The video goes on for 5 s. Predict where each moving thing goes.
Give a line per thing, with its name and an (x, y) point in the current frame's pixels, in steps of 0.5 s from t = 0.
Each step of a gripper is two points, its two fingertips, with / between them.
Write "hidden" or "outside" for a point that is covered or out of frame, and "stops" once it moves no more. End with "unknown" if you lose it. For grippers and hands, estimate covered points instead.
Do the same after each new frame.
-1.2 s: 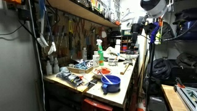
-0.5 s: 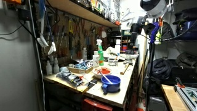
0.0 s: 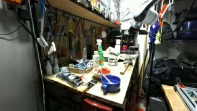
small gray metal part: (129, 57) (129, 57) (129, 57) (129, 57) (129, 57) (129, 57) (128, 55) (127, 51) (125, 51) (119, 50) (113, 50)
gripper: (128, 44)/(124, 45) (129, 45)/(124, 47) (131, 49)/(127, 51) (130, 52)/(125, 54) (131, 54)/(125, 56) (130, 56)/(127, 57) (129, 54)/(126, 55) (128, 49)/(126, 49) (126, 49)/(125, 50) (125, 50)/(125, 50) (117, 48)/(115, 48)

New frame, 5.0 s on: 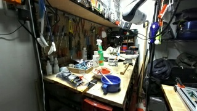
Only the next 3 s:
small gray metal part: (113, 50) (112, 53) (112, 57) (112, 60) (113, 61) stops
gripper: (117, 48)/(115, 48) (114, 52)/(111, 52) (114, 55)/(111, 56) (114, 57)/(111, 58) (116, 58)/(113, 59) (116, 55)/(111, 57) (115, 47)/(110, 48)

